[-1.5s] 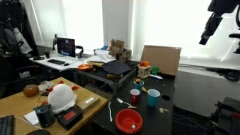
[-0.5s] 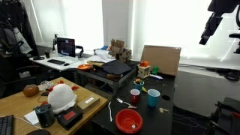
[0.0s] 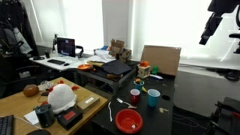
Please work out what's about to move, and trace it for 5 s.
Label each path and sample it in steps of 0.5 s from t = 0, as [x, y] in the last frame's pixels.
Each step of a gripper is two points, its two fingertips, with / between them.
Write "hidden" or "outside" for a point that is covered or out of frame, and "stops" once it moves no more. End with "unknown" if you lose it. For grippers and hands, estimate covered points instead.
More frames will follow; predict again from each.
gripper: [202, 38]/[201, 44] [202, 38]/[201, 44] [201, 39]/[200, 45] [189, 46]/[186, 52] [178, 54]/[172, 58] [174, 59]/[168, 63] [170, 65]/[163, 69] [167, 72]/[160, 75] [168, 77]/[160, 79] [169, 80]/[161, 82] [165, 83]/[157, 84]

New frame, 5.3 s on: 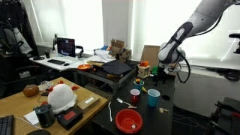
blue plastic cup: [153, 98] [153, 98] [153, 98] [154, 98] [155, 97] [152, 93] [152, 87] [152, 86] [149, 89] [144, 92] [137, 94]
gripper: [164, 84]/[156, 86] [163, 88]/[156, 90] [163, 89]/[156, 91] [162, 91]/[157, 94] [160, 93]/[158, 94] [155, 90]/[155, 90] [155, 83]/[155, 83] [154, 81]/[154, 81] [152, 84]/[152, 85] [145, 86]/[145, 86] [137, 88]/[137, 88]

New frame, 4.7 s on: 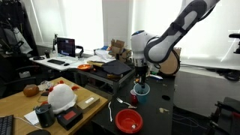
blue plastic cup: [142, 93] [134, 94] [127, 95] [124, 95] [123, 94] [125, 95] [130, 97] [136, 97] [136, 97] [135, 98] [131, 99]
gripper: [143, 87]/[143, 87] [133, 87]/[133, 88] [128, 89]/[128, 90] [124, 90]/[124, 90] [123, 88]/[123, 89] [127, 89]/[127, 90] [130, 92]/[130, 93] [135, 91]/[135, 91] [135, 91]/[135, 91] [135, 92]/[135, 93] [130, 94]/[130, 94]

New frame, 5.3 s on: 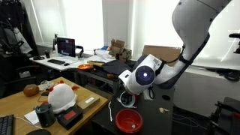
blue plastic cup: [127, 99] [126, 100] [125, 100] hidden hidden [127, 99] [127, 98] [129, 95] [130, 94] stops

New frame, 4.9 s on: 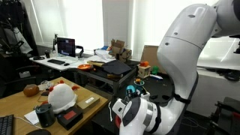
blue plastic cup: [131, 93] [130, 94] [130, 94] [129, 94] [129, 92] [130, 91] [129, 89] [129, 88] [128, 87] [128, 86] [127, 84]
gripper: [131, 92]/[131, 92] [129, 93]/[130, 93] [129, 94]/[129, 94] [129, 93]/[129, 94] [129, 92]/[129, 92] [129, 90]/[129, 90] [129, 88]/[129, 88] [128, 87]/[128, 88] [128, 87]/[128, 87] [126, 85]/[126, 86] [126, 84]/[126, 84]

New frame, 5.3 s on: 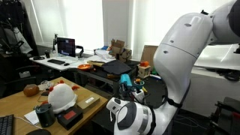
blue plastic cup: [126, 83] [125, 81] [125, 79] [123, 84] [121, 94] [119, 98] [118, 101] [118, 102] [118, 100] stops
gripper: [125, 82]/[125, 83] [124, 81]/[125, 82] [124, 79]/[124, 80] [123, 82]/[123, 82] [121, 92]/[121, 93] [121, 94]/[121, 95] [117, 101]/[117, 101] [118, 100]/[118, 100] [120, 97]/[120, 97] stops

